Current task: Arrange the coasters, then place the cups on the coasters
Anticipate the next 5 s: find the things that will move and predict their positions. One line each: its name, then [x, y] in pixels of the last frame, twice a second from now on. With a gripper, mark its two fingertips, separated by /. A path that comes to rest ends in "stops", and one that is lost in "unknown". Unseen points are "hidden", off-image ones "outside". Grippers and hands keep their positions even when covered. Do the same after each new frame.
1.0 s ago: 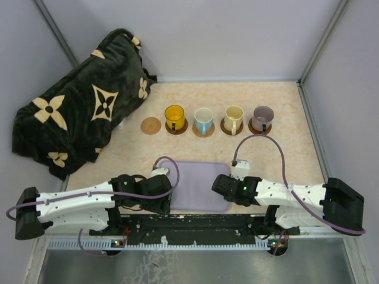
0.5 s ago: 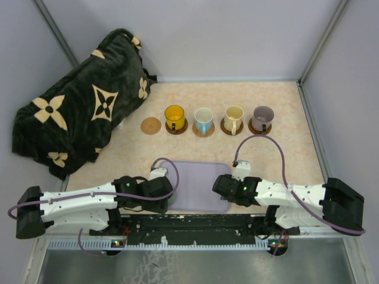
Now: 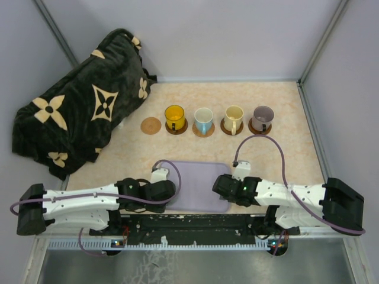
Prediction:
grey-green mug: [167, 191] [169, 172] [159, 153] [148, 136] [147, 127] [148, 120] stops
robot's left gripper: [161, 207]/[164, 207] [164, 187]/[168, 188] [146, 160]/[150, 160] [143, 147]/[146, 146] [142, 131]/[146, 131] [145, 129]/[149, 129] stops
robot's right gripper: [225, 193]/[238, 195] [227, 191]/[240, 194] [227, 183]/[237, 184] [228, 181]/[237, 182] [228, 180]/[237, 181] [227, 178]/[235, 178] [223, 173]/[231, 173] [220, 170]/[228, 170] [223, 171]/[236, 172] [234, 167]/[248, 169] [236, 168]/[250, 171]

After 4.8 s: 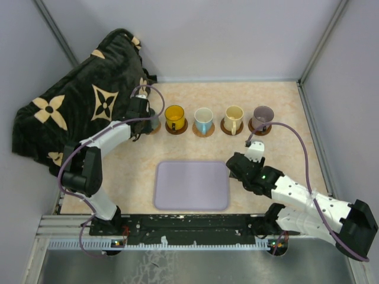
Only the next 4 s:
robot's left gripper: [145, 129]/[149, 128] [145, 129]/[149, 128] [146, 130]/[149, 129] [146, 130]/[149, 129] [143, 130]/[151, 129] [138, 127]/[150, 125] [124, 129]/[138, 127] [104, 138]/[120, 134] [89, 148]/[108, 143]
robot's right gripper: [236, 168]/[250, 170] [236, 168]/[250, 171] [236, 168]/[250, 171] [235, 168]/[250, 171] [235, 168]/[250, 171] [234, 168]/[250, 171] [253, 157]/[271, 165] [277, 149]/[295, 163] [289, 147]/[308, 164]

